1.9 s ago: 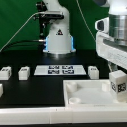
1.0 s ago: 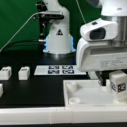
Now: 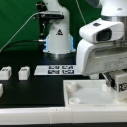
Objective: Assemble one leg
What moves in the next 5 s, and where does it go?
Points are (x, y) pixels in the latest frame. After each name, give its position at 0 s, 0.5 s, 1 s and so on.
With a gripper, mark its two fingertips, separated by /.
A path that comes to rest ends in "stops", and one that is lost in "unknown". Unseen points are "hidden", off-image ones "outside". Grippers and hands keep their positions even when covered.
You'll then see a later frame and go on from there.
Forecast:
gripper: (113, 86)/(123, 84) (113, 85)/(124, 84) (114, 83)/(126, 86) (117, 82)/(125, 87) (121, 82)/(123, 88) (117, 80)/outside (111, 81)/outside (108, 85)/outside (109, 86)/outside (115, 85)/(126, 85) (115, 84)/outside

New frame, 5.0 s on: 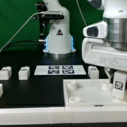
gripper: (115, 84)/outside (119, 83)/outside (117, 80)/outside (114, 82)/outside (110, 85)/outside (106, 86)/outside (109, 86)/(123, 82) (111, 86)/(121, 83) (113, 84)/(125, 85) (117, 83)/(126, 87) (120, 82)/(125, 87)

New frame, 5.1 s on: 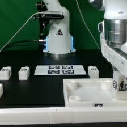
gripper: (120, 82)/(125, 87) (113, 80)/outside (108, 84)/outside (107, 87)/outside (113, 86)/(125, 84) (113, 85)/(125, 85) (115, 83)/(126, 87) (118, 83)/(124, 88) (114, 80)/outside (108, 83)/outside (107, 86)/outside

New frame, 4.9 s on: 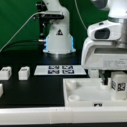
gripper: (108, 85)/outside (106, 87)/outside (113, 86)/(123, 85) (113, 85)/(125, 86) (114, 84)/(124, 88) (118, 83)/(122, 88) (119, 82)/(122, 89) (117, 80)/(124, 92) (110, 82)/outside (105, 84)/outside (105, 85)/outside

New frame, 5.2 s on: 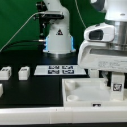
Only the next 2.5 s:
gripper: (109, 86)/(126, 88) (111, 86)/(123, 87) (115, 85)/(125, 89) (119, 84)/(122, 89) (120, 84)/(121, 89) (118, 83)/(119, 89)

